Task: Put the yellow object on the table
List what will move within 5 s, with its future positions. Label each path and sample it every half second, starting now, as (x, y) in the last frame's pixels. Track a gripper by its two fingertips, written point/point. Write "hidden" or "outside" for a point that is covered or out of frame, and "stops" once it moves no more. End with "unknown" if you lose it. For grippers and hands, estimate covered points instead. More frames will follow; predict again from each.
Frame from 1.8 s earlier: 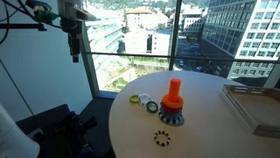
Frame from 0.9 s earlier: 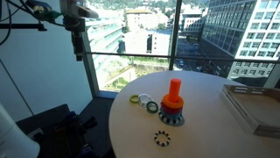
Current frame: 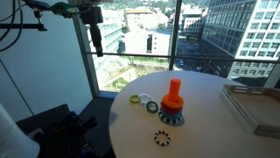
gripper: (100, 57)/(101, 52) (112, 57)/(113, 52) (125, 61)/(126, 54) (137, 73)/(137, 65) (149, 84)/(148, 75) (151, 84)/(150, 75) (150, 85)/(150, 75) (156, 87)/(155, 77) (168, 95)/(165, 84) (170, 99)/(167, 88) (170, 102)/(167, 91)

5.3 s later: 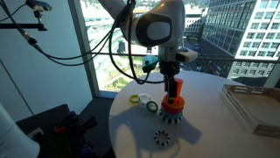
orange-yellow ring: (174, 101) (175, 102) (175, 102) (176, 101) (178, 99) (180, 92) (181, 86) (181, 81) (181, 75) (181, 75) (181, 73)
stacking toy with orange post: (173, 104) (174, 105) (174, 105) (175, 104) (176, 103) (177, 102) (178, 99) (177, 96) (177, 92) (177, 96) (178, 99)
gripper: (170, 103)/(167, 92) (171, 106)/(167, 95) (171, 107)/(169, 95) (172, 106)/(170, 96) (174, 104)/(172, 95) (176, 97)/(174, 89) (178, 88)/(176, 80) (178, 80)/(176, 72) stops

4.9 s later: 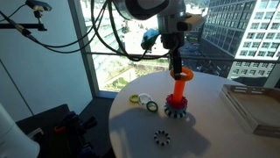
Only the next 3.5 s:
orange-yellow ring: (182, 74) (178, 70) (172, 69) (166, 73) (161, 80) (157, 85) (154, 87) (152, 89)
gripper: (177, 80)/(175, 71) (175, 76)/(173, 69) (168, 72)/(165, 66) (162, 78)/(159, 72) (157, 85)/(153, 79) (156, 87)/(153, 81) (159, 86)/(154, 77) (158, 86)/(153, 77)

